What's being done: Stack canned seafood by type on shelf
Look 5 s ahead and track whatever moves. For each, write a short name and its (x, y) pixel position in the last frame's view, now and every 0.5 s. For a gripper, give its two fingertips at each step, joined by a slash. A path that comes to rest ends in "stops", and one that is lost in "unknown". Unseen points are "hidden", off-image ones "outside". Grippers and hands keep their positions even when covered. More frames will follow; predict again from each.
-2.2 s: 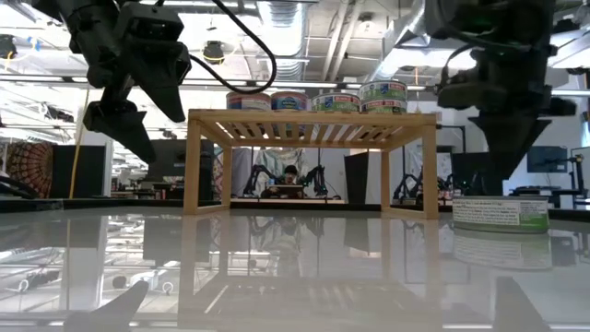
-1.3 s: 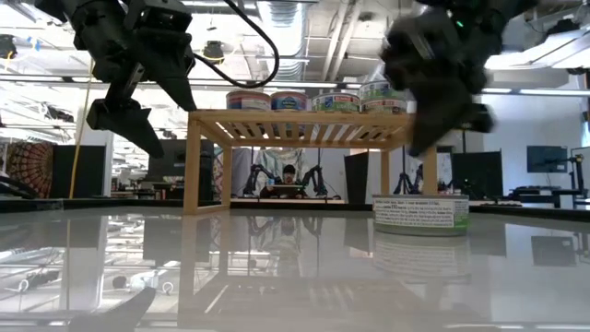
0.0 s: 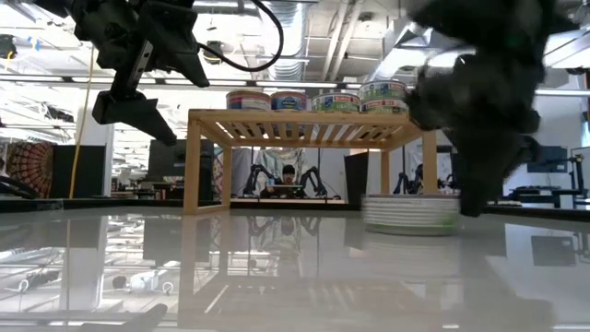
green Bumble Bee tuna can: (411, 215) (361, 215) (348, 216) (312, 215) (215, 214) (215, 214) (215, 214) (215, 214) (215, 214) (217, 214) (225, 211)
robot's left gripper: (174, 140)/(204, 87) (174, 140)/(204, 87) (176, 140)/(205, 88) (175, 140)/(205, 87) (171, 140)/(202, 86) (104, 174)/(169, 123) (129, 226)/(206, 164) (146, 224)/(216, 167) (146, 224)/(216, 167) (150, 222)/(220, 163) (144, 211)/(218, 139)
robot's right gripper: (473, 216)/(474, 216) (474, 212)/(475, 213) (409, 212)/(409, 213) (400, 233)/(400, 234) (407, 234)/(408, 235) (414, 232)/(415, 233) (332, 170)/(337, 181) (290, 160)/(309, 192) (251, 182)/(276, 216) (255, 193)/(266, 206) (259, 197)/(264, 202)

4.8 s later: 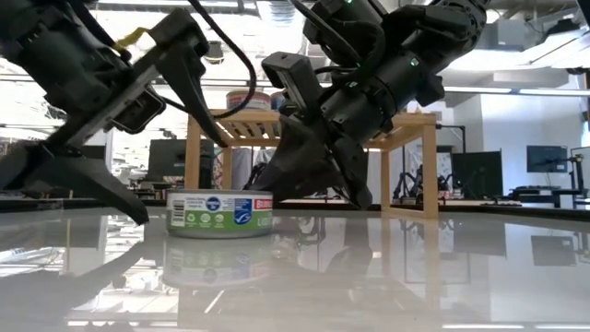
green Bumble Bee tuna can: (219, 214) (232, 207) (231, 200) (237, 186) (244, 178) (228, 184) (227, 125) (303, 16) (325, 40) (335, 60) (338, 74)
robot's left gripper: (150, 216)/(222, 150) (155, 205)/(223, 136) (170, 189)/(225, 129) (177, 211)/(236, 144) (208, 210)/(254, 149) (216, 201)/(244, 166) (217, 142)/(237, 116) (293, 33)/(302, 12) (309, 36)/(316, 21) (337, 71)/(345, 57) (338, 91)/(347, 77)
robot's right gripper: (258, 195)/(264, 202) (261, 198)/(263, 201) (266, 203)/(268, 206) (277, 215)/(279, 217) (277, 215)/(279, 218) (280, 211)/(282, 213) (387, 167)/(389, 169) (480, 169)/(484, 172) (465, 175)/(469, 178) stops

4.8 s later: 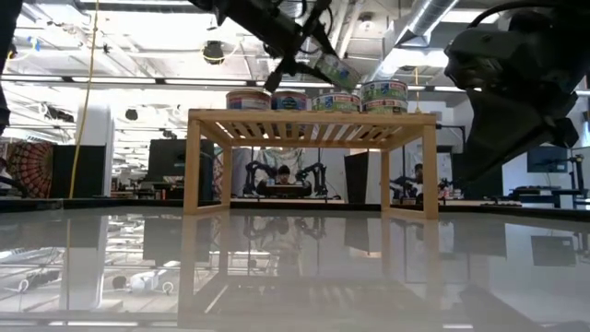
green Bumble Bee tuna can: (337, 72) (339, 77) (339, 80) (337, 81) (336, 81) (338, 80) (340, 77) (339, 77) (338, 79) (338, 84) (339, 86)
robot's left gripper: (333, 80)/(342, 67) (334, 90)/(343, 77) (334, 91)/(343, 78) (332, 95)/(349, 71) (329, 98)/(348, 75) (330, 97)/(348, 73) (335, 94)/(351, 68) (334, 85)/(350, 59) (329, 88)/(346, 62) (324, 76)/(341, 50) (321, 81)/(337, 55)

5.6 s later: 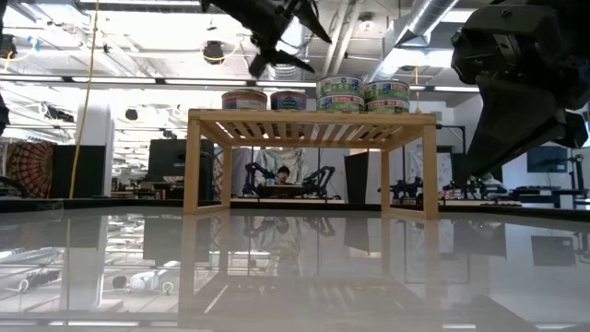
robot's left gripper: (316, 74)/(332, 49) (243, 42)/(266, 19) (172, 35)/(196, 21) (134, 19)/(149, 8) (98, 60)/(114, 55) outside outside outside outside (242, 178)/(275, 159) (240, 123)/(272, 94)
robot's right gripper: (468, 170)/(471, 174) (469, 165)/(473, 169) (449, 156)/(453, 162) (366, 90)/(368, 92) (350, 86)/(351, 87) (335, 146)/(339, 149) (341, 145)/(345, 148) (341, 144)/(345, 147) (379, 145)/(383, 149) (588, 144)/(587, 145) outside

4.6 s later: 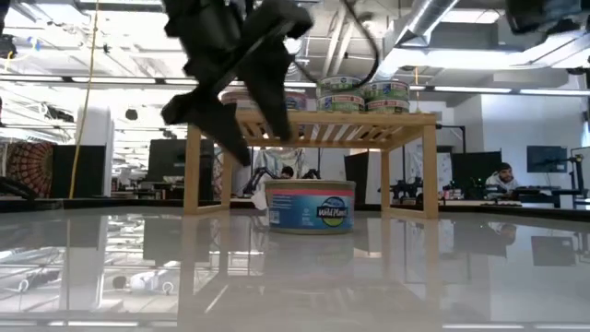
blue and pink Wild Planet can: (311, 207) (311, 207) (311, 207) (311, 207) (311, 207) (311, 207) (311, 207) (303, 207) (301, 207) (301, 207) (294, 207)
robot's left gripper: (247, 167)/(281, 147) (228, 108)/(257, 80) (217, 80)/(221, 50) (177, 99)/(165, 78) (158, 121)/(144, 104) (143, 154)/(127, 144) (145, 150)/(130, 139) (146, 150)/(130, 139) (146, 149)/(131, 138) (146, 149)/(131, 138) (148, 143)/(145, 113)
robot's right gripper: outside outside (576, 203)/(576, 204) (505, 197)/(509, 199) (420, 183)/(425, 185) (365, 170)/(374, 176) (338, 167)/(364, 183) (334, 191)/(358, 204) (335, 192)/(353, 201) (338, 194)/(349, 199) (330, 190)/(334, 192)

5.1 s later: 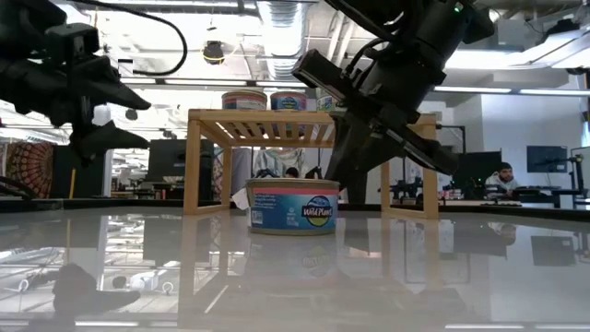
blue and pink Wild Planet can: (292, 207) (294, 204) (298, 204) (305, 201) (314, 195) (315, 196) (315, 200) (314, 203) (316, 208) (322, 208) (324, 208)
robot's left gripper: (148, 143)/(148, 111) (128, 164)/(137, 129) (146, 178)/(165, 137) (220, 218)/(253, 172) (251, 219)/(285, 174) (256, 215)/(288, 169) (275, 202)/(306, 157) (268, 211)/(294, 177) (270, 218)/(295, 187) (263, 224)/(297, 186) (271, 218)/(307, 172)
robot's right gripper: (329, 189)/(333, 192) (329, 189)/(333, 192) (334, 191)/(338, 193) (337, 191)/(341, 193) (355, 199)/(359, 201) (364, 204)/(366, 205) (364, 205)/(366, 206) (352, 197)/(354, 199) (350, 194)/(352, 195) (354, 183)/(368, 192) (363, 177)/(387, 192)

